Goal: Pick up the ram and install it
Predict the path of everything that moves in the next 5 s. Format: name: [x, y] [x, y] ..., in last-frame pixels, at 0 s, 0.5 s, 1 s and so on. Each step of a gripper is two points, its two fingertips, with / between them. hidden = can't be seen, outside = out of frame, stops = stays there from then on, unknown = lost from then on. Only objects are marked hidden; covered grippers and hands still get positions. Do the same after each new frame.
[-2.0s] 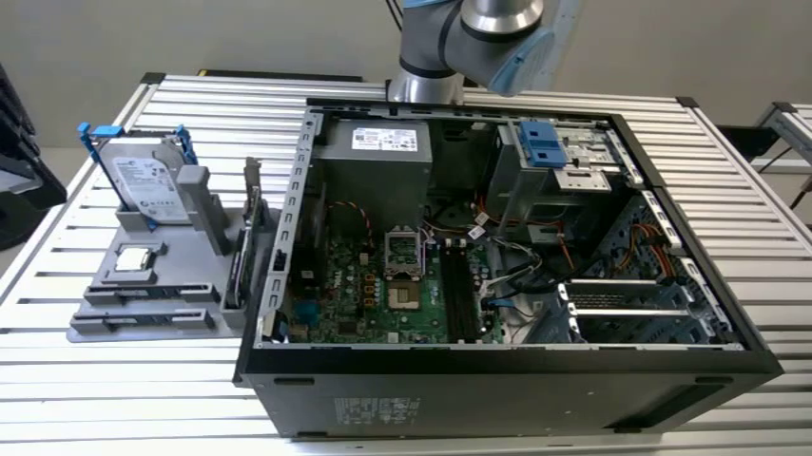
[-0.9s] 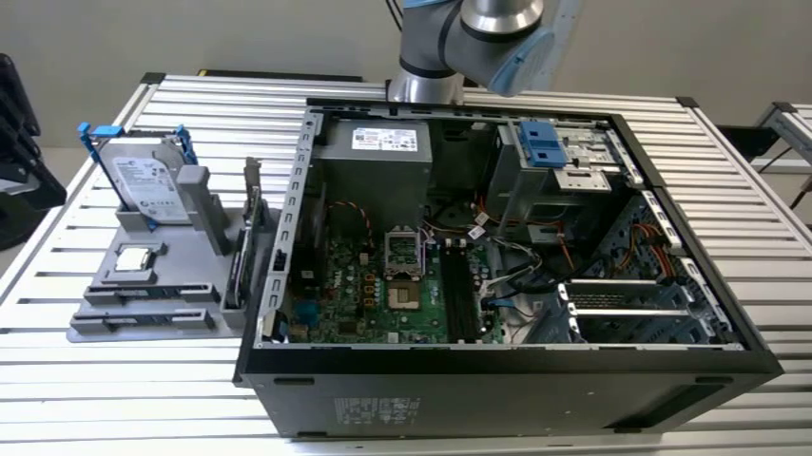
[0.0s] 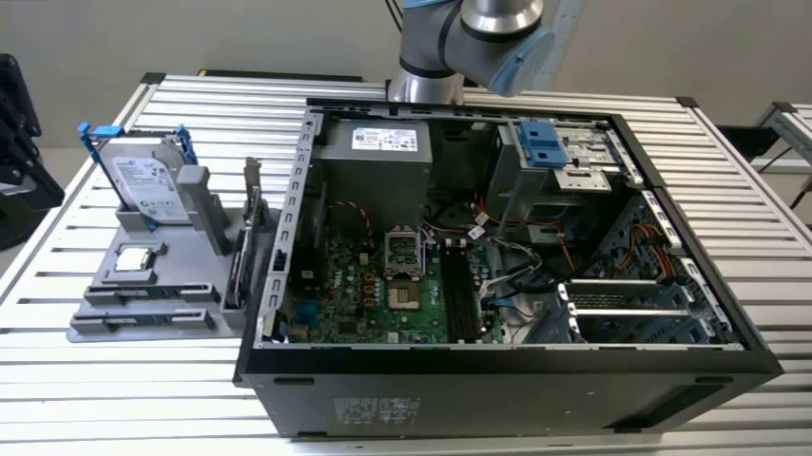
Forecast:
gripper: [48, 204]/[48, 204] [46, 204]/[46, 204] [46, 205]/[46, 205] [46, 205]/[46, 205] [45, 205]/[45, 205] [42, 205]/[42, 205] [41, 206]/[41, 206] [41, 206]/[41, 206] [41, 206]/[41, 206] [41, 206]/[41, 206] outside/[60, 157]

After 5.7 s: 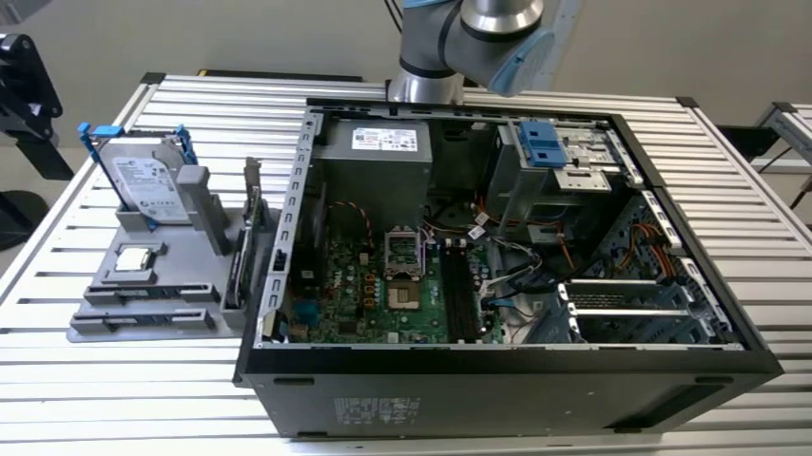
gripper: outside/[60, 157] outside/[62, 159] outside/[64, 162] outside/[64, 164] [2, 245]/[65, 165] [6, 247]/[68, 168] [10, 250]/[70, 172] [12, 253]/[73, 175] stops

